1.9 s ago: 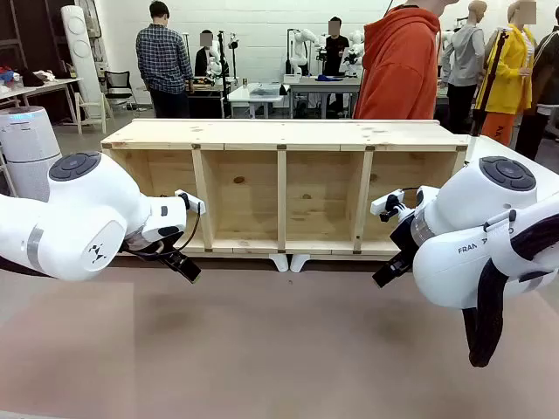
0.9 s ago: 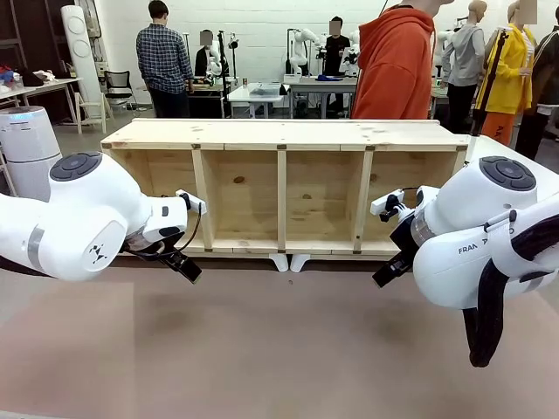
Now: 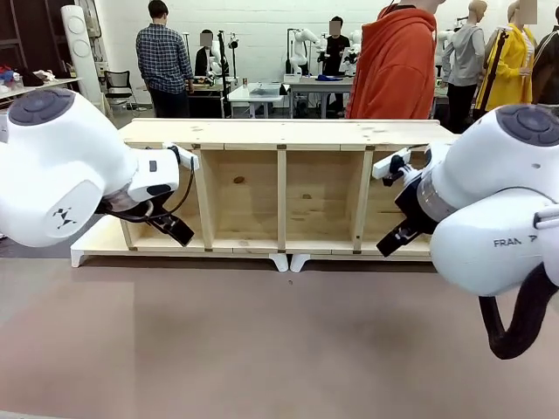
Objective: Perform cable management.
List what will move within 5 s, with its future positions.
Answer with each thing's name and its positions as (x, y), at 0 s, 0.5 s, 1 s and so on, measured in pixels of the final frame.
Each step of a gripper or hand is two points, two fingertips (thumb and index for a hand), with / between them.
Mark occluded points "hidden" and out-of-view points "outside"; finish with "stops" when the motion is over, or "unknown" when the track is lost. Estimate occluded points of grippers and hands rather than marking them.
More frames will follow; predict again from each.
robot's left gripper: (188, 241)/(157, 220) (175, 214)/(141, 189) (130, 187)/(86, 159) (77, 170)/(23, 145) stops
robot's right gripper: (415, 229)/(384, 250) (430, 203)/(393, 227) (450, 184)/(408, 210) (503, 160)/(447, 185) stops

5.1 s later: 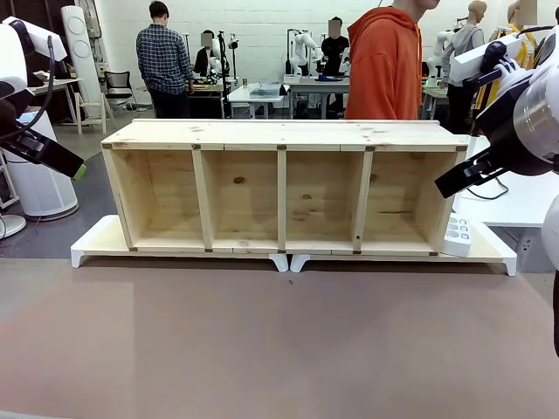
black power cable with plug: (487, 189) hidden (349, 76) (206, 96) hidden hidden hidden (202, 259) (197, 270) (199, 272) (190, 286)
hand on the left: outside (411, 119)/(415, 124) (335, 78)/(337, 83) (209, 93)/(202, 102) outside outside outside outside outside outside outside
hand on the right: outside (418, 113)/(421, 120) (369, 107)/(363, 113) outside outside outside outside outside outside outside outside

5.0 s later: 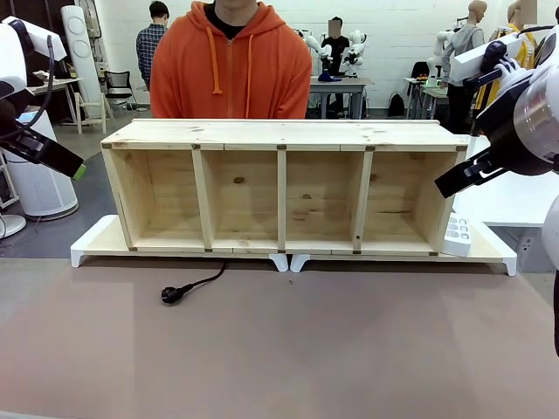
robot's right gripper: (502, 163)/(446, 188) (502, 163)/(446, 188) (502, 163)/(446, 188) (502, 163)/(446, 188) (496, 164)/(441, 189) (423, 169)/(382, 197) (371, 194)/(339, 222) (332, 201)/(308, 230) (295, 216)/(280, 245) (264, 226)/(251, 254) (245, 239)/(234, 266)

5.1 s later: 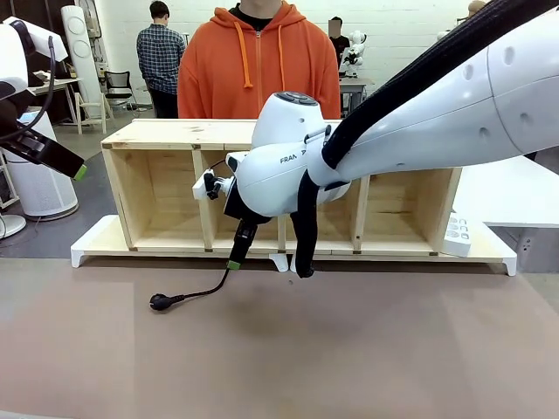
robot's right gripper: (242, 240)/(232, 267) (242, 239)/(231, 266) (242, 239)/(232, 266) (235, 242)/(226, 268) (213, 248)/(209, 273) (195, 261)/(193, 284) (186, 271)/(186, 296) (187, 284)/(186, 308) (182, 283)/(180, 308) (182, 285)/(180, 310) (183, 296)/(182, 309)

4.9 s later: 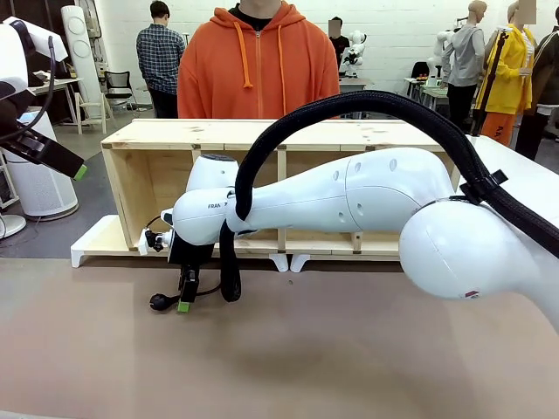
black power cable with plug: (190, 293) (190, 293) (190, 292) (189, 292) (189, 292) (190, 291) (197, 286) (204, 281) (209, 279) (211, 284) (213, 288)
robot's right gripper: (183, 294)/(182, 309) (183, 298)/(183, 305) (182, 299)/(181, 302) (181, 300)/(180, 303) (181, 300)/(180, 303) (181, 300)/(181, 303) (173, 292)/(173, 296) (194, 278)/(191, 282) (202, 283)/(198, 287) (208, 289)/(204, 293) (209, 290)/(204, 294)

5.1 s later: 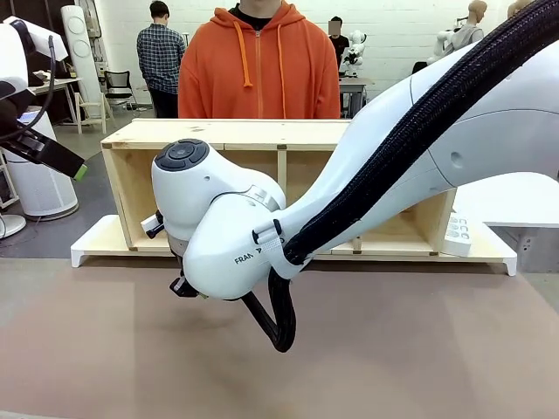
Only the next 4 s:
black power cable with plug: (213, 289) (228, 285) (244, 281) (291, 267) (310, 265) (323, 257) (326, 255) (340, 250) (378, 236)
robot's right gripper: (209, 290)/(204, 294) (214, 287)/(209, 291) (252, 281)/(247, 285) (316, 263)/(310, 266) (340, 258)/(334, 261) (363, 236)/(356, 238) (362, 235)/(356, 238) (391, 233)/(384, 235) (458, 201)/(449, 202)

